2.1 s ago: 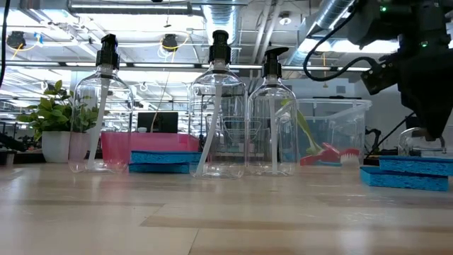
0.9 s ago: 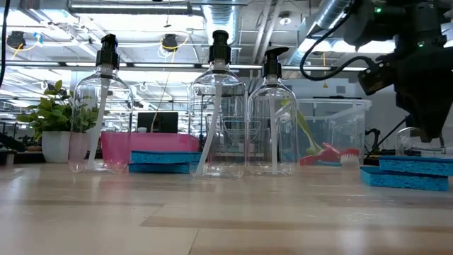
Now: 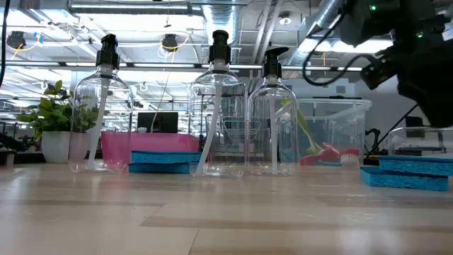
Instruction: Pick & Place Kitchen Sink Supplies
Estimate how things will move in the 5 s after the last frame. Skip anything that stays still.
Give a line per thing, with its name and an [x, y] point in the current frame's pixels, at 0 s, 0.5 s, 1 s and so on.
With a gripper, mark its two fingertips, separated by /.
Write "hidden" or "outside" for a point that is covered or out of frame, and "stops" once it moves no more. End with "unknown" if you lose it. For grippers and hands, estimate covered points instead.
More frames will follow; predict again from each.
clear pump bottle: [437, 146] [433, 146] [429, 147] [425, 147] [421, 147] [422, 145] [422, 146] [420, 147] [417, 147] [414, 147] [402, 103]
robot's right gripper: [442, 129]/[433, 129] outside outside outside outside outside outside outside outside outside outside

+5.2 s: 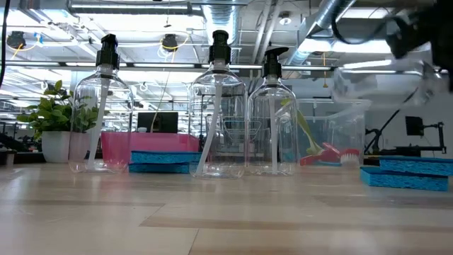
clear pump bottle: [396, 82] [347, 18] [294, 19] [272, 42] [266, 77] [254, 96] [250, 110] [247, 123] [245, 126] stops
robot's right gripper: outside [374, 59]/[375, 61] [299, 48]/[302, 48] [290, 52]/[293, 49] [285, 73]/[285, 69] [280, 82]/[273, 75] [270, 87]/[262, 81] [268, 90]/[261, 85] [273, 79]/[266, 73] [277, 40]/[278, 33] [297, 29]/[298, 32]

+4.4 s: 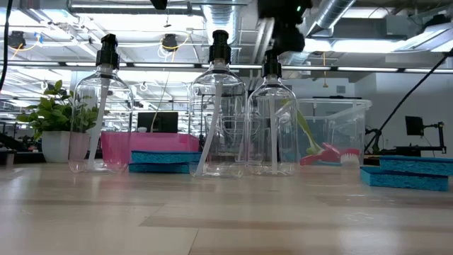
clear pump bottle: [273, 114] [273, 114] [273, 114] [273, 114] [273, 114] [273, 114] [272, 114] [271, 114] [271, 114] [272, 107] [273, 98]
robot's right gripper: [274, 48]/[273, 39] [292, 29]/[293, 31] [317, 37]/[315, 41] [305, 63]/[301, 70] [285, 60]/[286, 73] [282, 59]/[284, 71] [266, 76]/[270, 82] [262, 63]/[266, 72] [262, 63]/[266, 71] [264, 63]/[265, 66] [271, 39]/[272, 43]

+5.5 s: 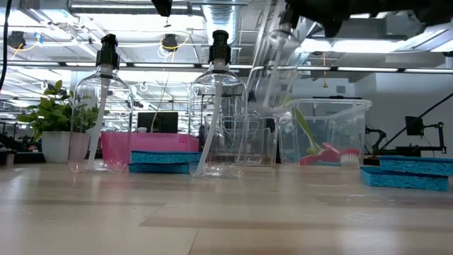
clear pump bottle: [275, 61] [272, 35] [260, 71] [258, 97] [260, 110] [248, 118] [239, 125] stops
robot's right gripper: [287, 1]/[287, 6] outside [261, 24]/[264, 27] [253, 53]/[257, 55] [253, 69]/[257, 70] [254, 74]/[259, 76] [252, 73]/[259, 76] [250, 48]/[255, 52] [258, 16]/[259, 24] [246, 29]/[245, 42] [226, 42]/[228, 56]

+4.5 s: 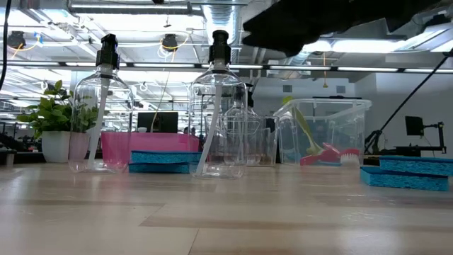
clear pump bottle: [219, 108] [219, 108] [220, 101] [223, 91] [236, 59] [237, 11] [228, 24] [222, 81] [226, 108] [227, 128] [227, 128]
robot's right gripper: [246, 29]/[245, 42] [226, 42]/[228, 56] [201, 51]/[207, 62] [203, 51]/[207, 57] outside/[226, 10] outside outside [214, 50]/[217, 53] [218, 71]/[221, 73] [224, 79]/[227, 81] [229, 49]/[233, 51]

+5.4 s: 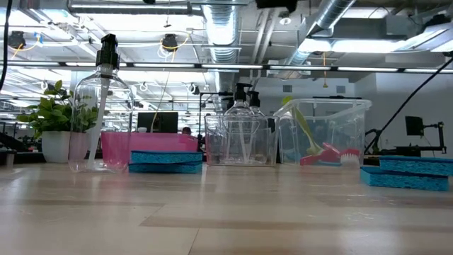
robot's left gripper: outside outside outside outside outside [157, 1]/outside [147, 9]/outside [137, 4]/outside [142, 12]/outside [134, 29]/[119, 16] [127, 49]/[111, 41]
robot's right gripper: [255, 4]/[256, 8] outside [311, 14]/[308, 23] [319, 8]/[314, 18] stops

